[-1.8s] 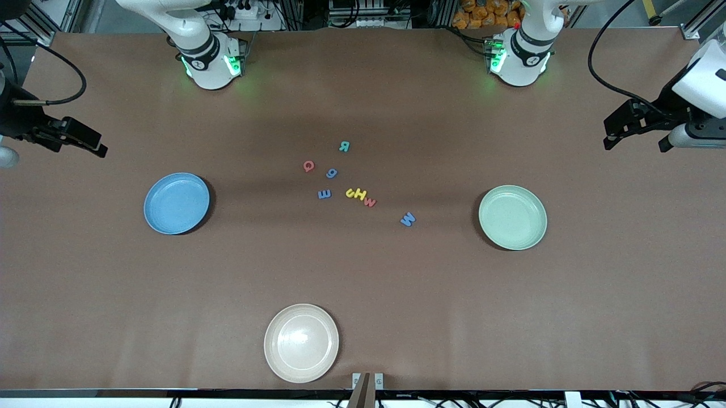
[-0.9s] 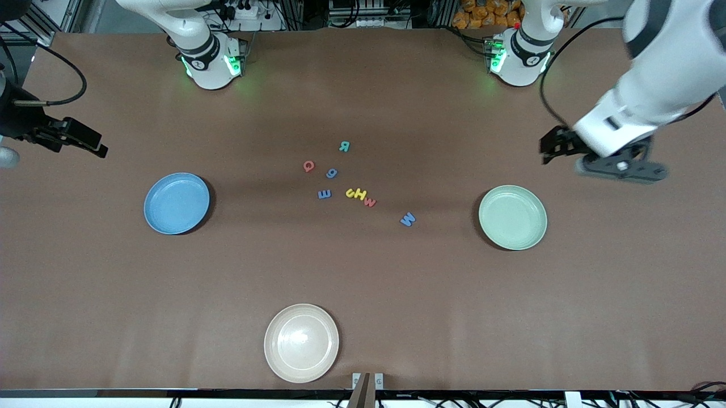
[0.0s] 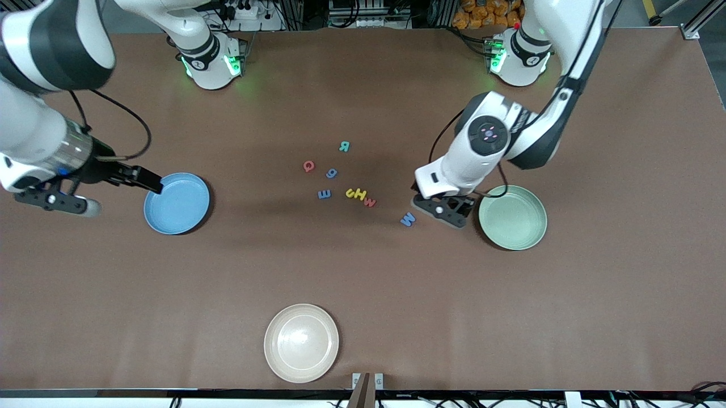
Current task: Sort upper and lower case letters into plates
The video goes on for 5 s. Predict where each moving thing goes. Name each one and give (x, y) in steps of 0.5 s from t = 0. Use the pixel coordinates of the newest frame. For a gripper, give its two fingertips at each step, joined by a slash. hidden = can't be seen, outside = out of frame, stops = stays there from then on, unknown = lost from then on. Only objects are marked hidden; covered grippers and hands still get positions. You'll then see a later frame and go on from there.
robot's left gripper: (420, 197)/(450, 213) (398, 205)/(423, 221) (402, 209)/(427, 225) (403, 210)/(426, 225) (401, 213)/(422, 227) (403, 220)/(412, 226) (433, 236)/(444, 241) (491, 225)/(503, 227) (501, 216)/(512, 214) (499, 216)/(528, 212) (470, 210)/(501, 204)
robot's right gripper: (121, 182)/(160, 189) (167, 192)/(202, 205) (193, 196)/(225, 212) (224, 195)/(254, 212) (246, 203)/(273, 221) (276, 192)/(302, 208) (294, 187)/(309, 212) (313, 187)/(325, 212) (319, 187)/(329, 212) stops

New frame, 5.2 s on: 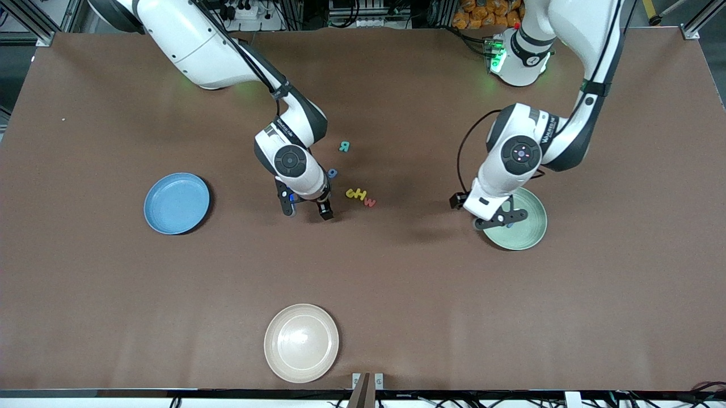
robot's left gripper: (458, 207)/(489, 200) (415, 197)/(440, 181) (400, 201)/(421, 180) (400, 201)/(421, 180) (400, 201)/(421, 180) (398, 202)/(418, 180) (361, 206)/(377, 182) (362, 211)/(377, 186) (359, 206)/(374, 182) (357, 203)/(371, 179) (356, 202)/(370, 178)
robot's right gripper: (321, 186)/(329, 212) (322, 189)/(329, 211) (322, 191)/(329, 211) (323, 192)/(328, 210) (323, 193)/(327, 207) (323, 194)/(326, 202) (319, 195)/(322, 203) (278, 197)/(283, 205) (204, 191)/(212, 196) (181, 187)/(190, 191) (170, 182)/(195, 190)

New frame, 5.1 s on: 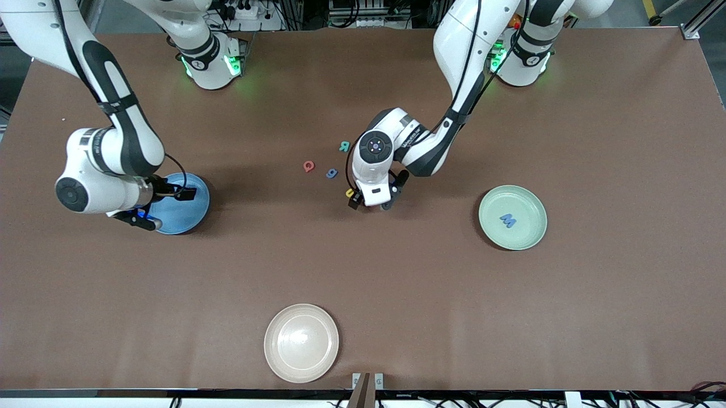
robot's left gripper: (356, 202)/(370, 178) (355, 205)/(368, 183) (355, 205)/(367, 185) (355, 203)/(363, 190) (351, 201)/(356, 193) (352, 206)/(359, 198) (414, 219)/(425, 213) (459, 217)/(471, 213) stops
robot's right gripper: (167, 182)/(193, 191) (168, 191)/(196, 200) (190, 189)/(218, 201) (189, 200)/(218, 212) (190, 201)/(219, 214) (219, 198)/(247, 214) (276, 195)/(300, 214) (323, 187)/(345, 203) (330, 187)/(351, 203) (332, 188)/(352, 205) (335, 190)/(354, 207)

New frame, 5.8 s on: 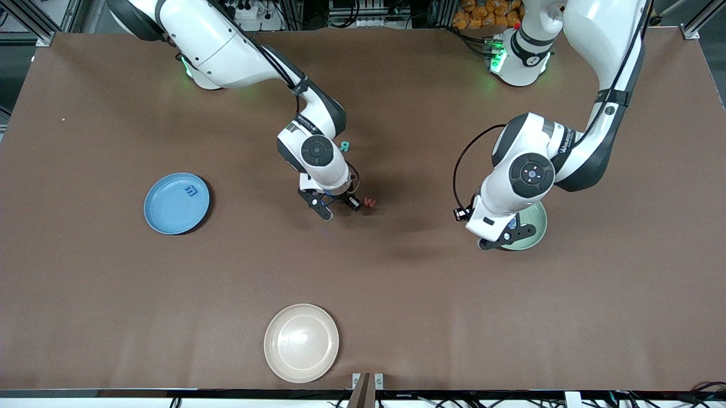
robot's left gripper: (466, 217)/(478, 213) (526, 214)/(538, 212) (525, 212)/(537, 210) (521, 212)/(542, 208) (516, 214)/(548, 207) (504, 215)/(536, 207) (470, 209)/(501, 199) (450, 204)/(482, 195) (434, 199)/(465, 190) (413, 194)/(444, 186) (398, 190)/(429, 183)
robot's right gripper: (341, 195)/(354, 207) (344, 197)/(353, 205) (347, 198)/(352, 204) (338, 202)/(344, 208) (277, 205)/(284, 212) (202, 207)/(209, 212) (163, 203)/(171, 206) (162, 201)/(178, 206) (153, 198)/(181, 209) (166, 205)/(195, 219) (188, 194)/(219, 209)

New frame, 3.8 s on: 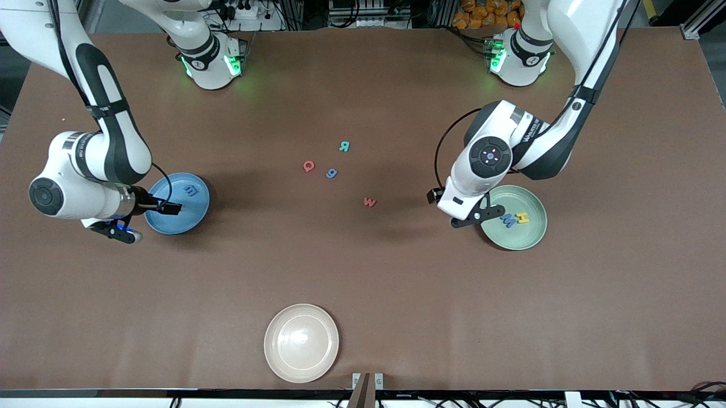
teal uppercase letter R: (345, 146) (345, 146) (345, 146) (345, 146) hidden hidden hidden hidden hidden (351, 158) (373, 174)
robot's left gripper: (439, 201)/(470, 191) (420, 196)/(451, 188) (402, 191)/(433, 184) (384, 182)/(414, 175) (359, 164)/(389, 163) (342, 149)/(370, 154) (336, 143)/(362, 151) (336, 140)/(360, 147) (339, 144)/(359, 150) (344, 149)/(352, 151) (365, 173)/(374, 174)
robot's right gripper: (152, 198)/(178, 207) (159, 202)/(188, 214) (179, 198)/(210, 211) (211, 195)/(240, 213) (240, 203)/(265, 226) (246, 212)/(268, 237) (251, 216)/(273, 240) (252, 216)/(273, 240) (257, 214)/(279, 238) (258, 215)/(280, 239) (278, 213)/(300, 236)

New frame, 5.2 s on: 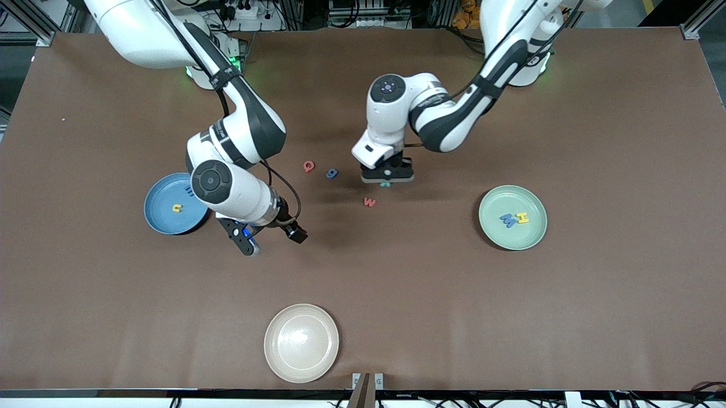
teal uppercase letter R: (386, 182) hidden hidden hidden hidden (520, 204) hidden hidden (520, 204) stops
robot's left gripper: (381, 182)/(391, 181) (443, 202)/(453, 202) (497, 208)/(508, 207) (519, 211)/(531, 210) (503, 211)/(536, 208) (474, 204)/(508, 201) (460, 192)/(496, 189) (457, 189)/(494, 187) (441, 184)/(479, 184) (428, 185)/(467, 187) (406, 184)/(443, 188)
robot's right gripper: (282, 209)/(302, 233) (306, 189)/(326, 211) (315, 172)/(336, 190) (322, 167)/(342, 184) (325, 165)/(346, 181) (325, 165)/(345, 182) (326, 167)/(344, 182) (329, 171)/(342, 181) (330, 172)/(338, 178) (331, 173)/(336, 178) (314, 181)/(320, 186)

